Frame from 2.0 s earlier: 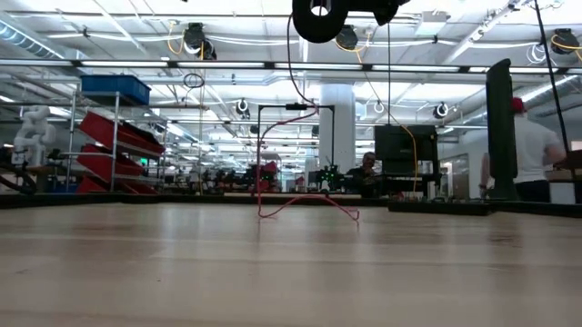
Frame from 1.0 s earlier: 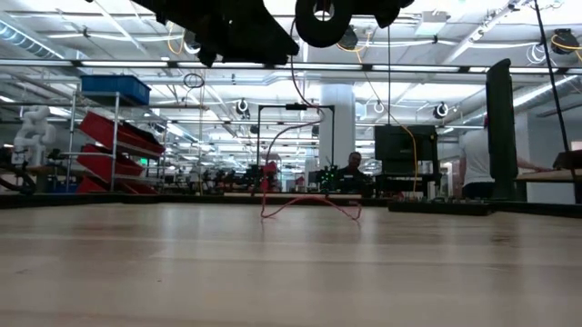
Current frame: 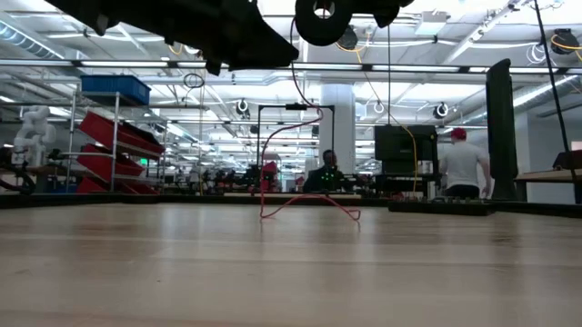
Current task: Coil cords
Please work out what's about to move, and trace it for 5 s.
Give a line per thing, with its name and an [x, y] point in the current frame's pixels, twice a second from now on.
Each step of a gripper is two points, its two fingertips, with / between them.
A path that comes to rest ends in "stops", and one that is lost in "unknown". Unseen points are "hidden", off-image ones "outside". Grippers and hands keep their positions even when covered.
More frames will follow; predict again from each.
red cord: [296, 146] [293, 144] [309, 139] [319, 135] [307, 140] [317, 151] [291, 146] [338, 160] [337, 162] stops
black spool: [323, 15] [323, 15] [322, 24] [316, 30] [295, 28] [302, 14] [326, 13] [328, 19] [333, 15] [337, 10] [334, 5]
robot's left gripper: [291, 60]/[298, 55] [295, 54]/[296, 54] [288, 32]/[288, 32] outside [319, 11]/[319, 11] [294, 100]/[294, 100] [238, 77]/[239, 76] [254, 23]/[258, 14] [309, 63]/[317, 57] [292, 90]/[297, 82] [305, 79]/[309, 69]
robot's right gripper: [333, 7]/[333, 7] [333, 7]/[333, 7] [337, 19]/[337, 19] [325, 25]/[325, 25] [310, 21]/[310, 21] outside [338, 4]/[338, 4] [339, 12]/[339, 12] [340, 8]/[340, 8] [348, 1]/[348, 1] outside

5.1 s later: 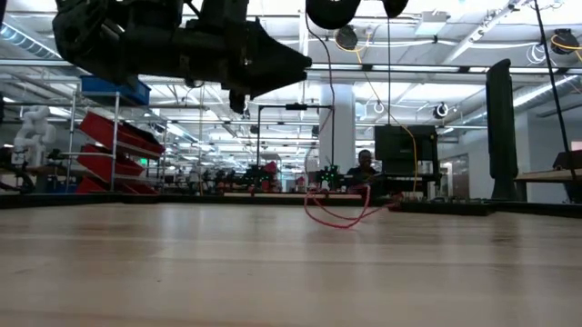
red cord: [335, 163] [333, 162] [332, 159] [331, 158] [332, 158] [329, 153] [324, 144] [319, 139] [317, 155] [311, 171] [305, 172]
black spool: [333, 5] [328, 3] [325, 1] [324, 1] [325, 1] [318, 11] [306, 25] [296, 34] [297, 18] [299, 3] [318, 14]
robot's left gripper: [307, 72]/[311, 61] [307, 74]/[314, 58] [324, 81]/[331, 61] [326, 87]/[331, 75] [329, 74]/[329, 73] [298, 50]/[298, 50] outside [304, 11]/[304, 11] [313, 84]/[313, 84] [300, 133]/[300, 133] [277, 122]/[277, 122]
robot's right gripper: outside outside outside outside outside outside [325, 26]/[325, 26] [310, 28]/[310, 28] [314, 11]/[314, 11] outside [333, 7]/[333, 7]

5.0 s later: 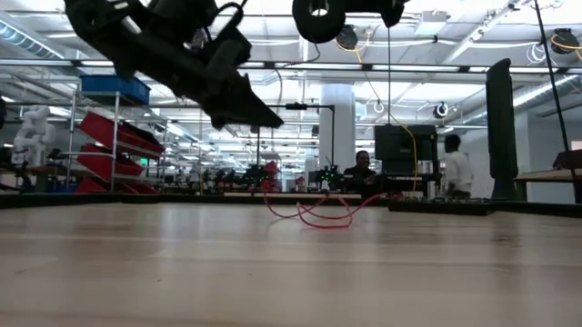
red cord: [305, 172] [258, 138] [260, 129] [277, 131] [291, 145] [276, 175] [286, 158] [290, 163] stops
black spool: [318, 14] [325, 35] [318, 55] [309, 60] [310, 50] [307, 41] [320, 24] [321, 9] stops
robot's left gripper: [277, 122]/[277, 122] [233, 52]/[233, 52] outside outside [339, 27]/[339, 27] [334, 107]/[333, 103] [280, 95]/[277, 78] [272, 29]/[274, 15] [298, 68]/[301, 56] [298, 70]/[307, 59] [295, 69]/[306, 60]
robot's right gripper: [333, 7]/[333, 7] [336, 28]/[336, 28] [329, 51]/[329, 51] [321, 51]/[321, 51] [324, 43]/[324, 43] [321, 33]/[321, 33] [334, 16]/[334, 16] [336, 2]/[336, 2] stops

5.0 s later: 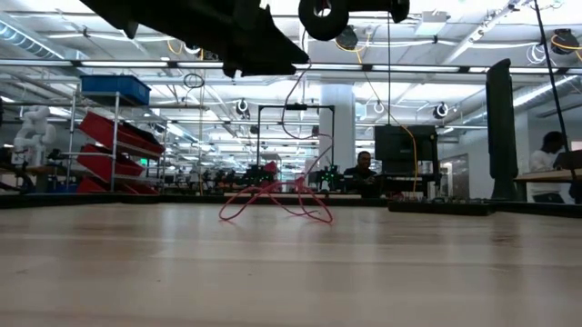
red cord: [292, 165] [291, 163] [291, 163] [289, 164] [279, 158] [276, 141] [294, 157] [298, 165] [286, 166] [292, 165] [291, 162]
black spool: [324, 13] [322, 10] [322, 10] [322, 10] [327, 21] [328, 24] [316, 14] [316, 17] [321, 18] [322, 14] [320, 6]
robot's left gripper: [295, 69]/[306, 60] [298, 75]/[308, 69] [301, 76]/[307, 73] [301, 81]/[301, 81] [278, 52]/[278, 52] outside [339, 7]/[339, 7] [338, 87]/[338, 86] [281, 95]/[283, 88] [287, 47]/[288, 34] [307, 41]/[308, 26]
robot's right gripper: [338, 6]/[338, 6] [337, 3]/[337, 3] [337, 3]/[337, 3] [336, 2]/[336, 2] [340, 14]/[340, 14] [342, 18]/[342, 18] [331, 11]/[331, 11] [328, 9]/[328, 9] [336, 16]/[336, 16] [336, 4]/[336, 4] outside

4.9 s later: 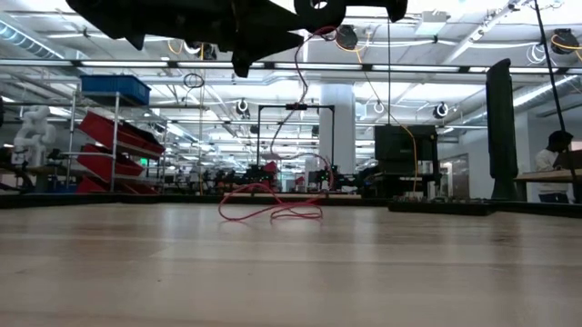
red cord: [291, 162] [290, 162] [286, 163] [265, 158] [256, 141] [262, 138] [270, 149] [258, 153] [246, 152] [295, 171] [306, 174]
black spool: [320, 6] [320, 6] [322, 11] [330, 22] [338, 45] [335, 45] [318, 24] [318, 16] [328, 16] stops
robot's left gripper: [304, 41]/[305, 27] [318, 57]/[320, 44] [316, 60]/[316, 60] [266, 68]/[266, 68] outside outside [324, 51]/[324, 51] [261, 89]/[261, 89] [217, 61]/[217, 56] [245, 33]/[247, 23] [299, 41]/[302, 32]
robot's right gripper: outside outside [336, 5]/[336, 5] [345, 16]/[345, 16] [349, 40]/[349, 40] [349, 33]/[349, 33] [330, 18]/[330, 18] [335, 9]/[335, 9] [342, 10]/[342, 10] stops

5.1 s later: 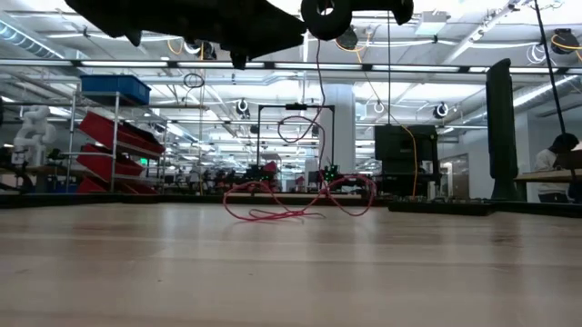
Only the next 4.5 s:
robot's left gripper: [304, 40]/[307, 31] [313, 59]/[317, 51] [317, 59]/[322, 51] [318, 54]/[321, 49] [320, 54]/[322, 47] [320, 54]/[322, 48] [330, 64]/[333, 58] [330, 64]/[333, 58] [327, 70]/[330, 64] [326, 66]/[327, 64]

